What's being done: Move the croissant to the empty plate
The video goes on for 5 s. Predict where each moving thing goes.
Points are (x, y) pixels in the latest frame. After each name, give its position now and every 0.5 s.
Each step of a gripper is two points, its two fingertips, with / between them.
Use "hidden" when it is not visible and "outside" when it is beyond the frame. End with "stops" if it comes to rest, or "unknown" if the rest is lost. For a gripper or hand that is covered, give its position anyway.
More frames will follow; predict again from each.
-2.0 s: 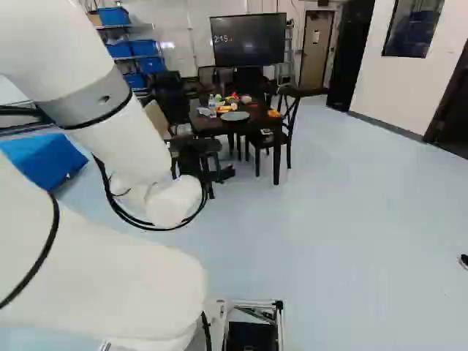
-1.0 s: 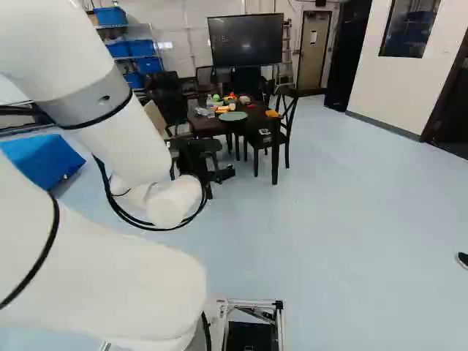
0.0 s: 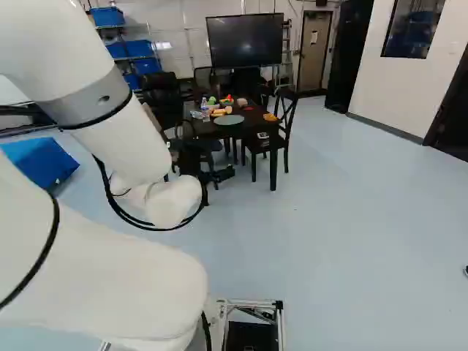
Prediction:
orange-brown croissant: (270, 117) (265, 119) (260, 122) (254, 125) (248, 128) (240, 131) (233, 134) (224, 137) (226, 140) (230, 144) (230, 149)

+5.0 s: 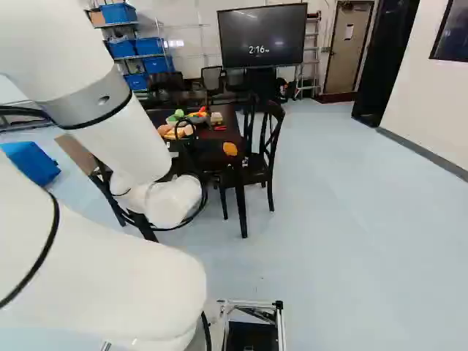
orange-brown croissant: (230, 149) (227, 153) (225, 158) stops
black robot gripper: (171, 144)/(218, 143) (171, 144)/(218, 143) (171, 144)/(218, 143) (171, 143)/(218, 142) (171, 137)/(217, 135) (174, 127)/(218, 124) (178, 117)/(219, 113) (183, 121)/(222, 116) (190, 130)/(226, 124) (198, 142)/(232, 135) (206, 154)/(238, 146)

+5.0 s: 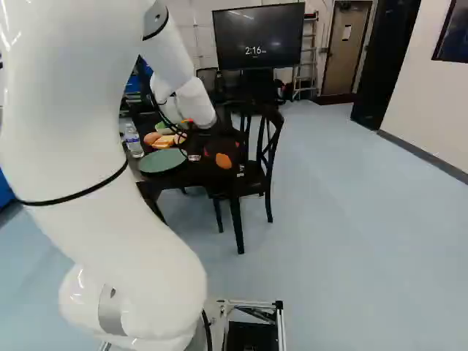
black robot gripper: (206, 154)/(238, 146) (207, 154)/(238, 145) (207, 154)/(238, 144) (207, 155)/(237, 145) (207, 158)/(235, 147) (206, 160)/(235, 148) (207, 161)/(234, 148) (208, 163)/(233, 147) (209, 164)/(233, 148) stops

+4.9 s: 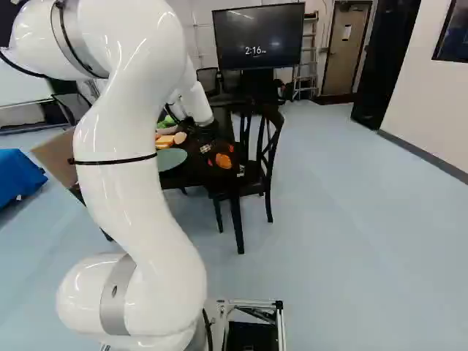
orange-brown croissant: (223, 161) (223, 161) (223, 161) (223, 160) (222, 156) (216, 149) (208, 144) (197, 143) (185, 144) (173, 144) (165, 145)
black robot gripper: (211, 165)/(232, 151) (215, 165)/(230, 155) (217, 164)/(228, 156) (217, 163)/(228, 156) (215, 159)/(226, 151) (209, 152)/(221, 145) (201, 147)/(213, 139) (191, 145)/(203, 138) (178, 146)/(190, 139) (166, 147)/(178, 139) (159, 147)/(172, 141)

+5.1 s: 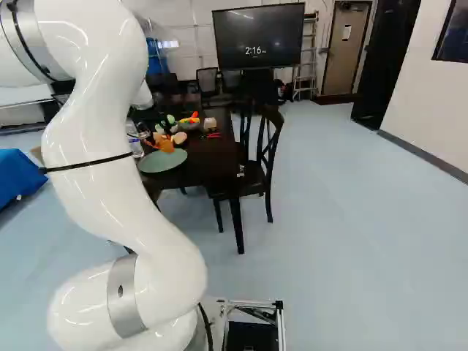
orange-brown croissant: (165, 146) (166, 151) (167, 155) (166, 159) stops
black robot gripper: (159, 148)/(172, 141) (159, 153)/(173, 146) (161, 156)/(173, 149) (152, 158)/(179, 142) (152, 154)/(180, 139) (155, 151)/(185, 136) (160, 149)/(193, 135) (168, 149)/(202, 136) (178, 150)/(212, 138) (186, 151)/(220, 140) (193, 152)/(228, 142)

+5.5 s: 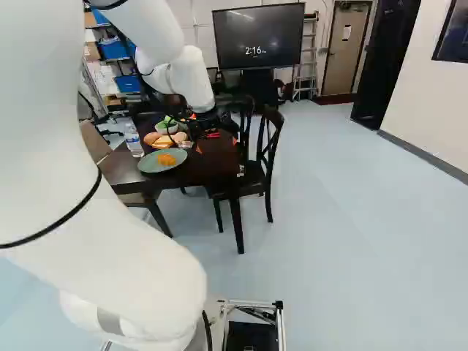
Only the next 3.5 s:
black robot gripper: (200, 153)/(235, 144) (201, 155)/(236, 146) (202, 156)/(236, 148) (202, 159)/(236, 152) (200, 163)/(237, 156) (190, 152)/(229, 147) (180, 141)/(220, 138) (175, 140)/(218, 138)

